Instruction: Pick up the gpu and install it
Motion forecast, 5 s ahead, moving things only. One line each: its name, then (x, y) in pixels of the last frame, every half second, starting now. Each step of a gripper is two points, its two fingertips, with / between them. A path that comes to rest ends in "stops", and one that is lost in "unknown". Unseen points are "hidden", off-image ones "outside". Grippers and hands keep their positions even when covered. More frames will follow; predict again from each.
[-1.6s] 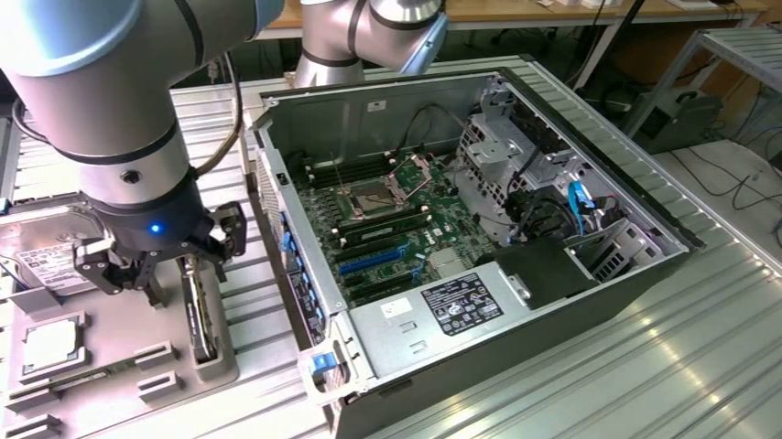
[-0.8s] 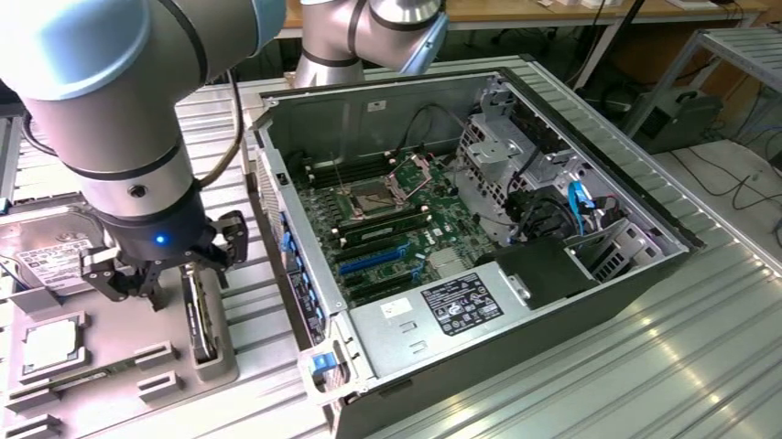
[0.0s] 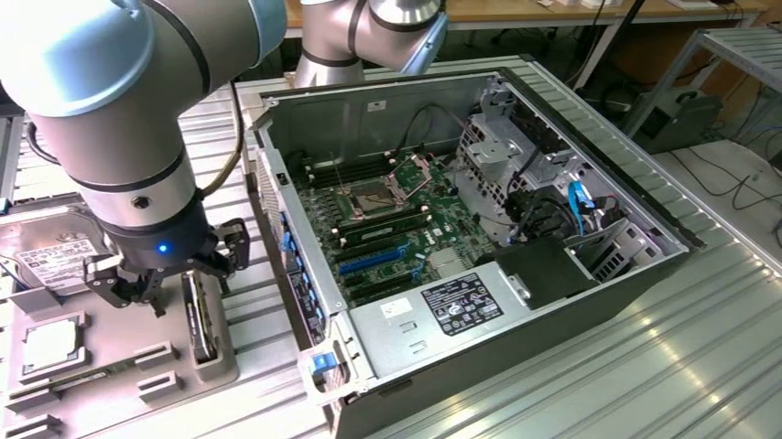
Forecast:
gripper: (223, 289)/(166, 308) (224, 292)/(167, 312) (224, 293)/(167, 312) (222, 294)/(169, 312) (212, 299)/(182, 309) (208, 300)/(186, 308) stops

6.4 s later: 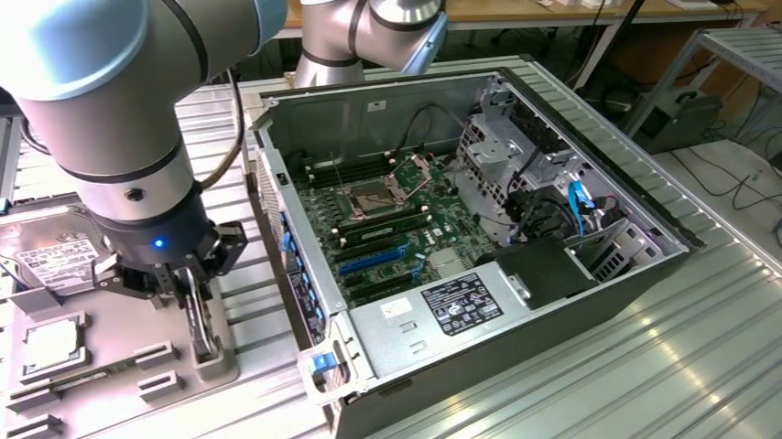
graphics card: (197, 305) (194, 302) (192, 298) (189, 295) (186, 292) (184, 288) (181, 283) (177, 277) (173, 269) (169, 262) (165, 254)
gripper: (203, 294)/(185, 300) (202, 290)/(184, 296) (200, 286)/(181, 292) (198, 281)/(179, 287) (196, 277)/(177, 283) (194, 273)/(175, 279) (192, 268)/(172, 274) (190, 262)/(169, 268) (186, 253)/(165, 259) (183, 245)/(161, 251) (179, 237)/(157, 243)

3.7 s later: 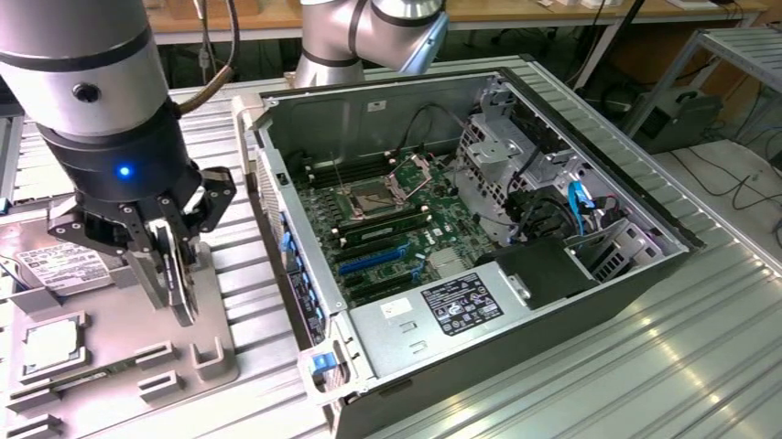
graphics card: (175, 273) (171, 266) (168, 259) (164, 251) (160, 240) (156, 231) (151, 221) (147, 211) (143, 202) (171, 188) (210, 175)
gripper: (188, 257)/(167, 263) (185, 250)/(163, 256) (181, 242)/(159, 248) (178, 233)/(155, 239) (174, 224)/(151, 230) (170, 215)/(146, 221) (166, 206)/(141, 212) (163, 197)/(137, 203) (159, 188)/(133, 194) (183, 175)/(157, 181) (212, 171)/(187, 176)

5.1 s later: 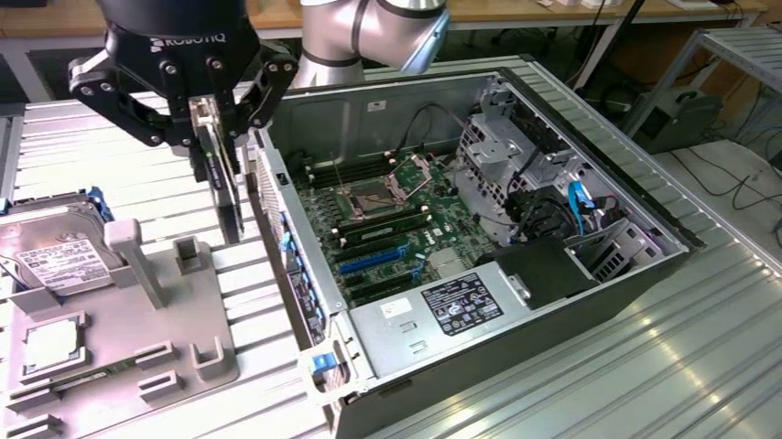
graphics card: (220, 173) (269, 165) (293, 162) (301, 161) (308, 160) (315, 159) (322, 158) (328, 157) (331, 156) (337, 155) (343, 154)
gripper: (221, 169)/(197, 174) (284, 158)/(262, 162) (296, 155)/(275, 160) (303, 154)/(282, 159) (309, 153)/(289, 158) (316, 152)/(295, 156) (323, 151)/(302, 155) (328, 150)/(308, 154) (333, 149)/(313, 153) (337, 148)/(318, 152) (343, 147)/(324, 151)

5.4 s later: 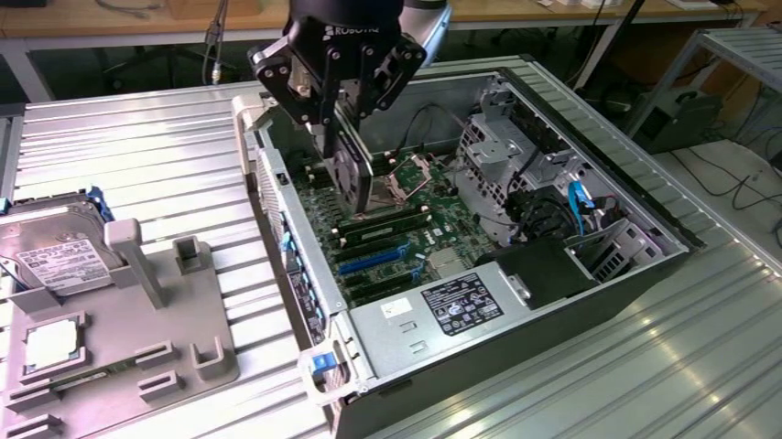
graphics card: (347, 154) (352, 153) (358, 152) (363, 151) (369, 150) (375, 149) (380, 148) (386, 147) (392, 146) (397, 145) (402, 144)
gripper: (347, 146)/(328, 150) (352, 145)/(333, 149) (357, 144)/(338, 149) (362, 144)/(343, 148) (368, 142)/(350, 146) (372, 142)/(354, 146) (377, 141)/(359, 145) (385, 139)/(367, 143) (389, 139)/(372, 142) (395, 138)/(377, 141) (399, 137)/(382, 141)

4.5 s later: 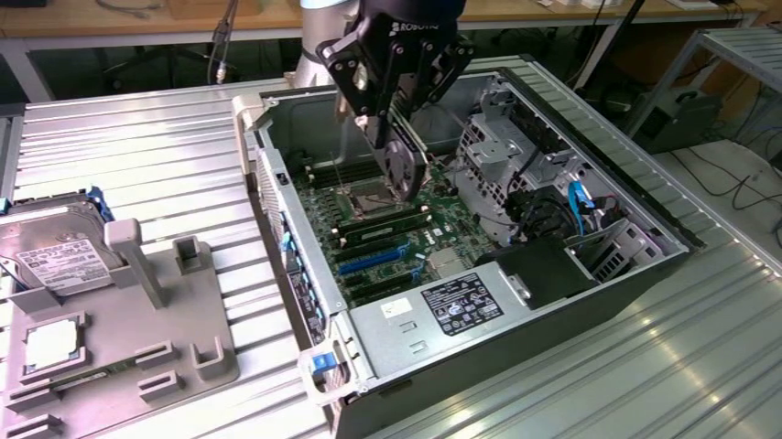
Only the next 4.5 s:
graphics card: (397, 145) (402, 144) (407, 143) (412, 143) (417, 142) (422, 141) (427, 140) (433, 139) (438, 138) (442, 138)
gripper: (395, 138)/(377, 141) (399, 137)/(382, 141) (404, 136)/(387, 140) (410, 135)/(393, 139) (414, 134)/(398, 138) (420, 133)/(403, 137) (426, 132)/(409, 136) (430, 131)/(414, 135) (436, 130)/(420, 134) (441, 129)/(426, 133)

